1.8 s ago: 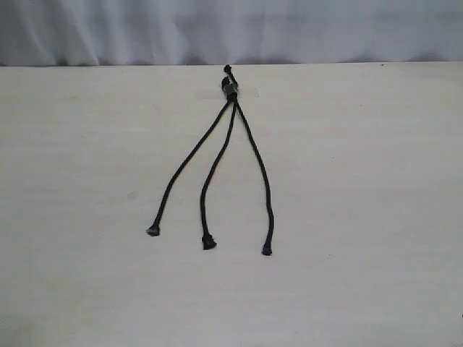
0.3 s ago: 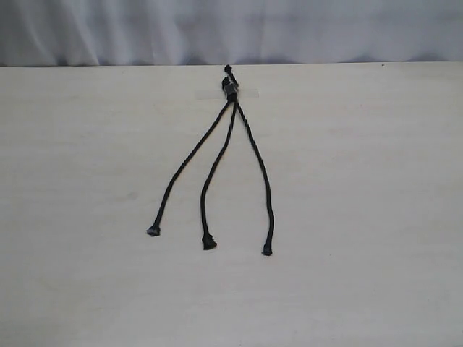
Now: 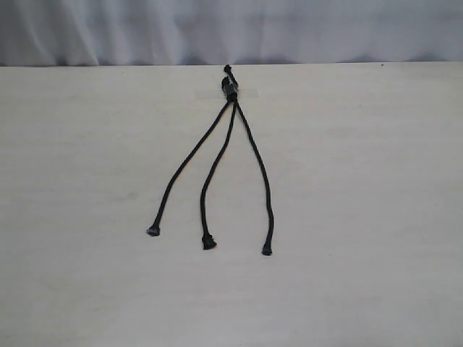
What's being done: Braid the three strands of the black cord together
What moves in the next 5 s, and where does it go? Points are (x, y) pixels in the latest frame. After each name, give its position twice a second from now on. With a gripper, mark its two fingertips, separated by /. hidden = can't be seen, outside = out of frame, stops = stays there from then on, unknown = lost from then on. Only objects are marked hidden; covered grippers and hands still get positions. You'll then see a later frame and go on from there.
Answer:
black three-strand cord: (223, 163) (223, 163) (223, 163) (223, 163) (220, 162) (215, 160) (215, 160) (218, 160) (230, 162) (242, 163) (252, 165)
robot's left gripper: outside outside outside (26, 169)/(27, 169) (27, 169)/(28, 169) (27, 169)/(28, 169) (27, 169)/(28, 169) (29, 169)/(29, 169) (96, 189)/(96, 189) (128, 195)/(128, 195) (168, 196)/(168, 196)
robot's right gripper: outside (365, 170)/(368, 170) (228, 198)/(231, 197) (178, 226)/(204, 213) (174, 199)/(177, 197) (124, 204)/(148, 202) (156, 202)/(182, 196) (187, 205)/(190, 203) (240, 172)/(243, 171) (300, 184)/(303, 183) (277, 187)/(296, 185)

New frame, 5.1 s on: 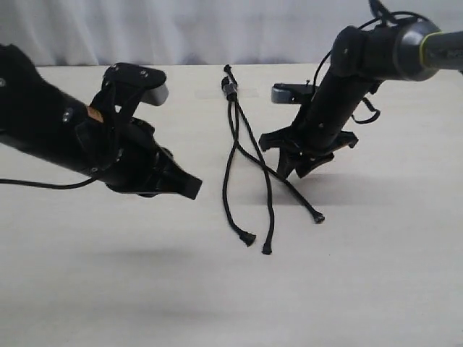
black three-strand cord: (252, 165) (252, 165) (250, 164) (247, 161) (244, 158) (240, 155) (241, 159) (242, 163) stops
robot's left gripper: (183, 188)/(184, 188) (249, 209)/(250, 210) (269, 222)/(291, 233) (264, 229)/(283, 240) (277, 210)/(278, 211) (196, 158)/(197, 158) (186, 180)/(207, 189) (126, 126)/(152, 137) (93, 117)/(123, 125) (121, 142)/(151, 146) (156, 147)/(184, 152)
robot's right gripper: (279, 173)/(298, 172) (347, 156)/(365, 165) (344, 163)/(361, 172) (344, 162)/(361, 172) (338, 156)/(354, 165) (336, 155)/(352, 164) (309, 160)/(325, 168) (258, 187)/(276, 189) (220, 215)/(239, 203) (222, 230)/(240, 217) (246, 221)/(248, 219)

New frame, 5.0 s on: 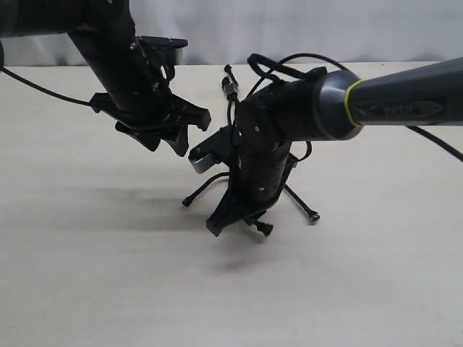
black three-strand cord: (244, 161) (252, 154) (247, 159) (241, 164) (238, 167) stops
robot's left gripper: (156, 147)/(184, 152) (156, 155)/(184, 159) (157, 155)/(185, 160) (182, 192)/(208, 197) (185, 201)/(212, 206) (118, 125)/(128, 128) (16, 175)/(16, 175) (17, 174)/(17, 174) (17, 170)/(17, 170) stops
robot's right gripper: (246, 221)/(248, 219) (292, 176)/(294, 174) (290, 195)/(292, 194) (253, 231)/(256, 230) (243, 228)/(264, 224) (328, 183)/(331, 183) (459, 193)/(462, 193) outside outside outside outside

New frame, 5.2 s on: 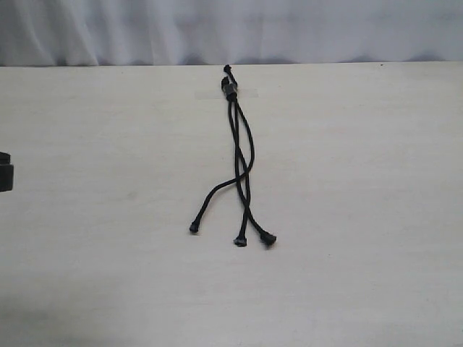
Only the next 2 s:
robot's left gripper: (6, 168)/(6, 168) outside outside stops

